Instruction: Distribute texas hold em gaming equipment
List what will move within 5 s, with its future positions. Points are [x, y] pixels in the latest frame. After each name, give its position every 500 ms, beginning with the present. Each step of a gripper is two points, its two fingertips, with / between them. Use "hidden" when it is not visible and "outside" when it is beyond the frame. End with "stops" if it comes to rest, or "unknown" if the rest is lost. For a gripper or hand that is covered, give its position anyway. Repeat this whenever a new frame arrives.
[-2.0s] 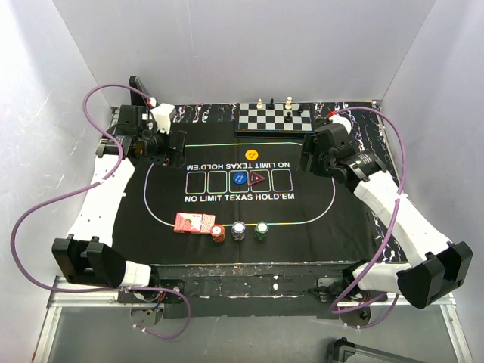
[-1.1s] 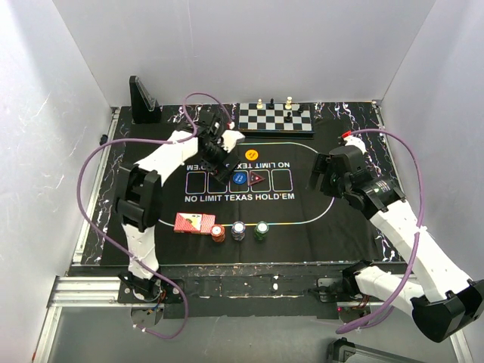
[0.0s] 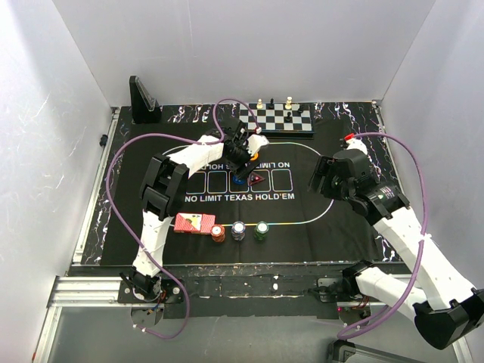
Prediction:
blue round blind button: [240, 178] [240, 178] [241, 177] [223, 173] [189, 171] [178, 182] [173, 187] stops
robot's left gripper: [238, 167]/[246, 179] [240, 170]/[246, 178] [237, 174]/[241, 180] [221, 175]/[221, 175] [183, 179]/[183, 180] [167, 191]/[174, 195] [156, 182]/[171, 188] [151, 162]/[173, 167] [151, 160]/[174, 164] stops
robot's right gripper: [309, 183]/[331, 188] [309, 185]/[327, 189] [308, 184]/[324, 188] [308, 186]/[321, 189] [304, 188]/[316, 191] [290, 185]/[303, 186] [271, 154]/[285, 153] [255, 151]/[270, 151] [249, 159]/[260, 159] [247, 156]/[259, 156] [246, 156]/[255, 155]

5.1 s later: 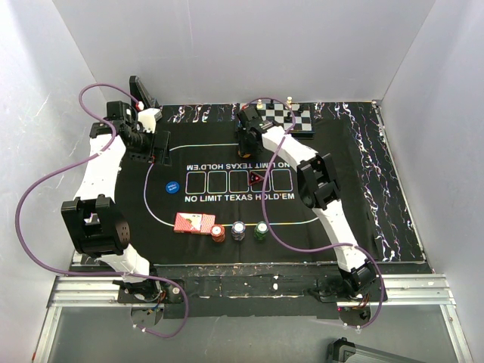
yellow round blind button: [244, 154] hidden [231, 150] stops
red and black triangular marker: [256, 178] [256, 178] [256, 178] [256, 178] [272, 194] [289, 211] [302, 224] stops
robot's left gripper: [148, 160]/[170, 163] [145, 158]/[167, 162] [144, 159]/[166, 162] [143, 159]/[166, 162] [142, 158]/[166, 161] [142, 158]/[166, 162] [144, 164]/[168, 166] [144, 170]/[168, 172] stops
robot's right gripper: [242, 155]/[250, 155] [221, 156]/[230, 156] [237, 163]/[255, 160] [244, 176]/[258, 172] [264, 188]/[271, 186] [295, 212]/[300, 212] [270, 182]/[289, 179] [208, 229]/[226, 214] [207, 238]/[224, 222] [209, 239]/[223, 225] [213, 234]/[222, 225]

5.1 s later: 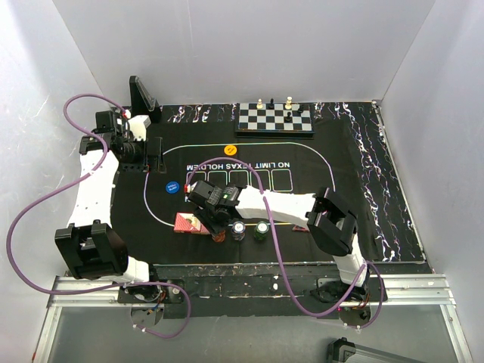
small stack of red poker chips: [218, 231] [218, 231] hidden [191, 197] [184, 198] stops
robot's left gripper: [140, 170]/[165, 170] [140, 169]/[164, 170] [130, 169]/[155, 166] [130, 170]/[153, 167] [131, 174]/[154, 171] stops
robot's right gripper: [214, 233]/[222, 225] [213, 231]/[221, 223] [190, 207]/[199, 200] [189, 199]/[197, 194] [178, 200]/[187, 195] [174, 203]/[187, 195] [175, 192]/[192, 181] [206, 228]/[222, 212] [207, 236]/[223, 220] [211, 236]/[222, 226] [213, 235]/[220, 228]

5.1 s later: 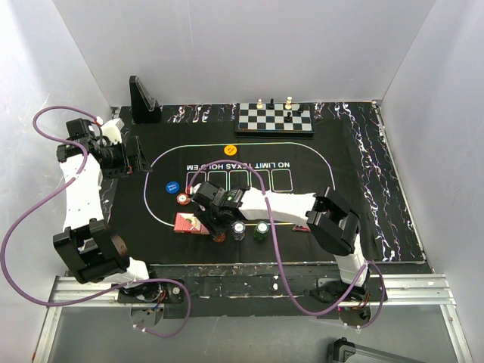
small stack of red poker chips: [219, 233] hidden [247, 155] stops
robot's right gripper: [213, 235]/[221, 227] [209, 207]/[218, 200] [243, 157]/[253, 154] [245, 158]/[254, 156] [241, 157]/[253, 155] [239, 155]/[256, 152] [197, 209]/[215, 193] [204, 235]/[221, 219] [210, 242]/[223, 230] [213, 241]/[222, 233] [213, 239]/[221, 232]

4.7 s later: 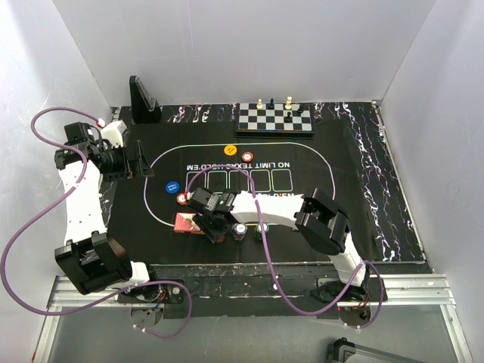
small stack of red poker chips: [219, 234] [219, 234] hidden [293, 213] [294, 211] [293, 214] [295, 219] stops
robot's right gripper: [213, 240]/[221, 232] [213, 239]/[221, 231] [228, 194]/[237, 189] [288, 213]/[299, 212] [288, 210]/[299, 210] [287, 213]/[297, 214] [289, 220]/[300, 220] [282, 210]/[303, 211] [240, 211]/[261, 203] [232, 229]/[253, 217] [228, 235]/[245, 224]

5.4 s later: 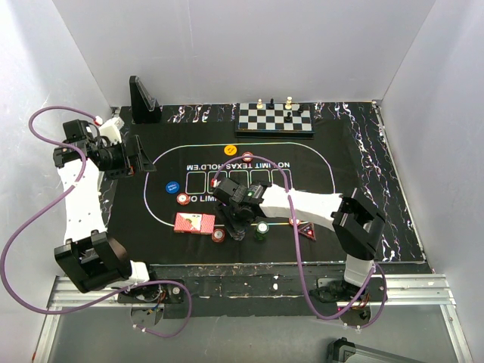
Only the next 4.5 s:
small stack of blue and white poker chips: [238, 229] [238, 229] hidden hidden [197, 198] [197, 194] stops
robot's right gripper: [231, 233]/[243, 226] [233, 232]/[242, 226] [225, 216]/[234, 210] [199, 203]/[208, 198] [192, 199]/[200, 194] [191, 195]/[200, 191] [188, 196]/[203, 188] [192, 190]/[208, 181] [217, 219]/[235, 207] [228, 231]/[246, 220]

